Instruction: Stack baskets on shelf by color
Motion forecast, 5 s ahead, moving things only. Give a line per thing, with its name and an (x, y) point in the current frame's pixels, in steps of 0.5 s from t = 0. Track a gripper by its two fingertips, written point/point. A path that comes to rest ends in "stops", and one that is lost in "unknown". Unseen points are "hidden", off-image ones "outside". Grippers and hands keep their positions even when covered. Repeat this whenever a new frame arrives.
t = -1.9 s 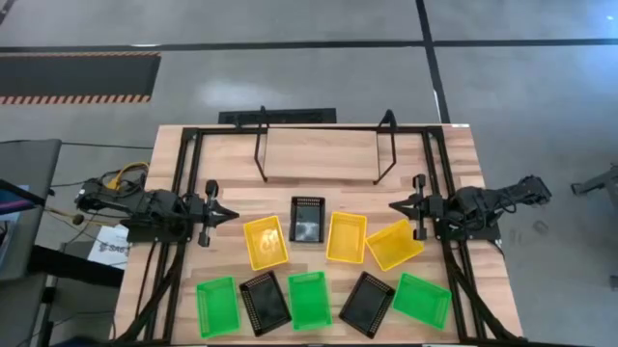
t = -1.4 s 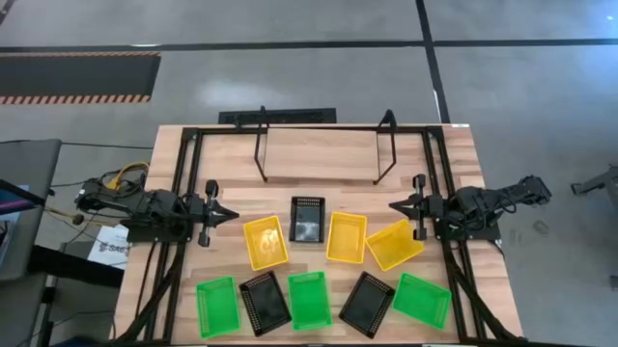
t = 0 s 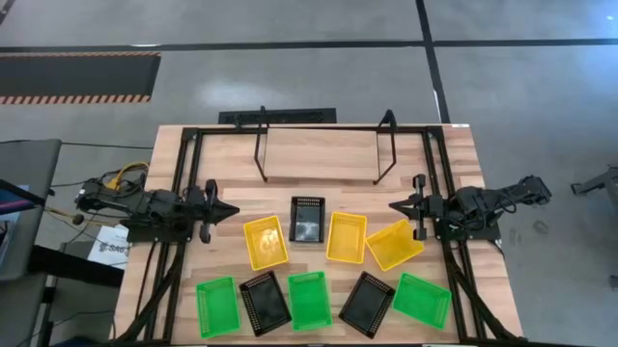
robot's left gripper: (240, 211)/(240, 212) (240, 201)/(240, 201) (233, 193)/(233, 193) (208, 170)/(206, 176) (210, 156)/(211, 169) (209, 150)/(210, 162) (210, 153)/(212, 164) stops
robot's right gripper: (389, 207)/(388, 205) (392, 203)/(391, 201) (404, 204)/(404, 203) (436, 175)/(432, 163) (414, 165)/(410, 148) (394, 190)/(399, 180) (395, 216)/(402, 208) (422, 231)/(431, 224) (413, 242)/(425, 233) (410, 243)/(421, 235) (415, 238)/(416, 237)

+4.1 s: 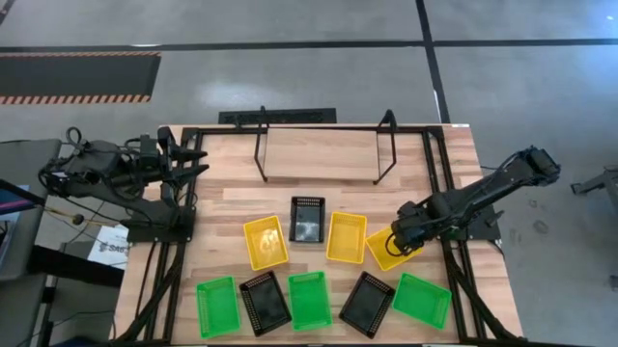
yellow plastic basket: (395, 245) (390, 242) (386, 239) (381, 218) (372, 126) (336, 133) (343, 139) (350, 142) (353, 145) (356, 149) (357, 151)
yellow plastic basket: (347, 237) (342, 236) (338, 235) stops
black plastic basket: (307, 220) (305, 219) (303, 218) (300, 217) (296, 215) stops
robot's right gripper: (412, 242)/(424, 234) (409, 243)/(420, 235) (415, 237)/(416, 237) (396, 211)/(396, 211) (396, 119)/(396, 119) (351, 120)/(351, 120) (354, 124)/(354, 124) (358, 128)/(358, 128) (358, 133)/(358, 133) (365, 138)/(365, 138) (362, 136)/(362, 136)

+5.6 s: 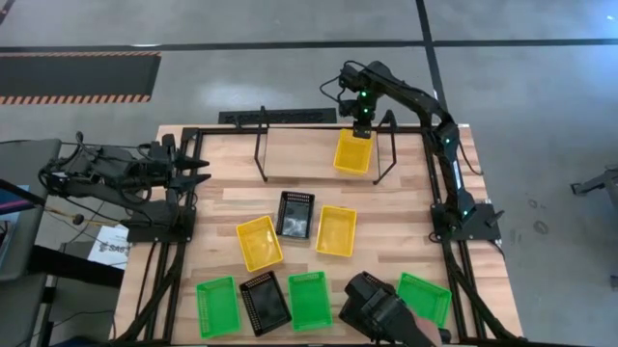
yellow plastic basket: (260, 244) (260, 244) (260, 244) (260, 244) (260, 244) (260, 244) (260, 244) (261, 240) (262, 237) (265, 202) (269, 166)
black plastic basket: (295, 215) (295, 215) (295, 215) (295, 215) (295, 215) (295, 215) (295, 215) (298, 213) (301, 212) (305, 208) (309, 205)
robot's left gripper: (212, 165)/(214, 176) (212, 164)/(214, 175) (212, 160)/(217, 168) (244, 196)/(247, 204) (241, 210)/(246, 222) (247, 217)/(251, 228) (248, 212)/(253, 223) (245, 216)/(250, 227) (249, 220)/(250, 221) (263, 208)/(263, 208) (243, 144)/(243, 144)
robot's right gripper: (360, 137)/(360, 133) (355, 123)/(356, 119) (337, 123)/(338, 117) (336, 141)/(336, 134) (335, 151)/(335, 144) (335, 155)/(335, 148) (338, 159)/(337, 152) stops

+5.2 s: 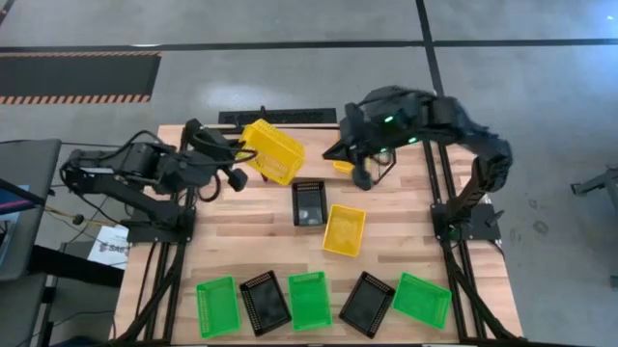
yellow plastic basket: (270, 152) (289, 171) (297, 175) (301, 175) (304, 173) (308, 165) (312, 151) (321, 130) (332, 121) (338, 129) (345, 136)
robot's left gripper: (245, 140)/(245, 140) (263, 157)/(263, 157) (273, 159)/(273, 159) (275, 158)/(275, 158) (279, 160)/(279, 160) (280, 162)/(280, 162) (288, 150)/(288, 151) (282, 141)/(290, 154) (253, 166)/(262, 177) (257, 171)/(265, 181) (258, 173)/(265, 184)
robot's right gripper: (322, 158)/(322, 156) (310, 156)/(311, 147) (320, 162)/(324, 148) (310, 171)/(314, 159) (309, 168)/(312, 159) (315, 151)/(315, 151) (324, 129)/(325, 128) (325, 126)/(325, 126) (356, 101)/(356, 101) (361, 112)/(362, 112) (359, 132)/(359, 132)

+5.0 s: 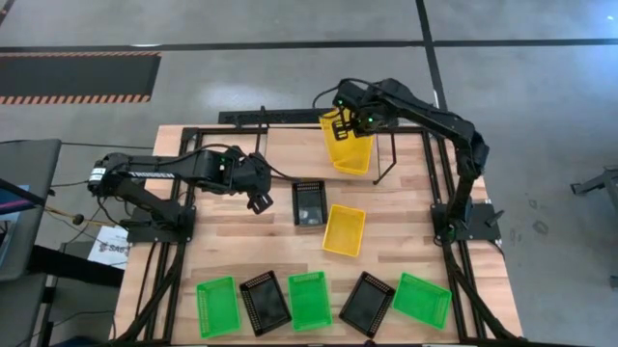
yellow plastic basket: (345, 136) (349, 138) (352, 144) (352, 149) stops
robot's left gripper: (258, 173)/(265, 184) (258, 173)/(264, 184) (258, 174)/(265, 185) (259, 174)/(265, 185) (262, 173)/(269, 184) (262, 173)/(269, 184) (263, 173)/(269, 185) (275, 173)/(280, 185) (299, 208)/(300, 219) (301, 219)/(301, 231) (304, 218)/(303, 229)
robot's right gripper: (359, 132)/(359, 132) (363, 133)/(363, 133) (365, 146)/(366, 146) (365, 153)/(365, 153) (365, 154)/(366, 154) (360, 147)/(365, 147) (356, 123)/(361, 123) (347, 110)/(350, 106) (354, 128)/(355, 121) (360, 122)/(362, 115) (358, 127)/(359, 121)

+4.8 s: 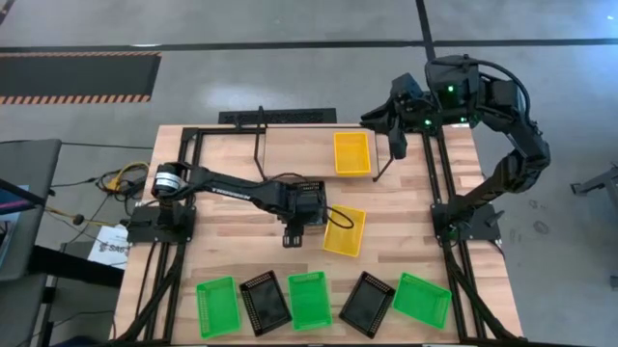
black plastic basket: (310, 203) (308, 204) (316, 186) (318, 147) (318, 144) (320, 146) (323, 154) stops
robot's left gripper: (301, 218)/(300, 229) (300, 227)/(300, 232) (309, 208)/(309, 208) (312, 172)/(312, 172) (309, 172)/(309, 172) (313, 165)/(313, 166) (318, 177)/(318, 177) (318, 181)/(318, 181) (319, 177)/(319, 177) (318, 170)/(318, 176) (321, 170)/(322, 178)
robot's right gripper: (359, 125)/(361, 119) (356, 128)/(357, 121) (356, 128)/(357, 121) (364, 124)/(365, 118) (382, 118)/(383, 111) stops

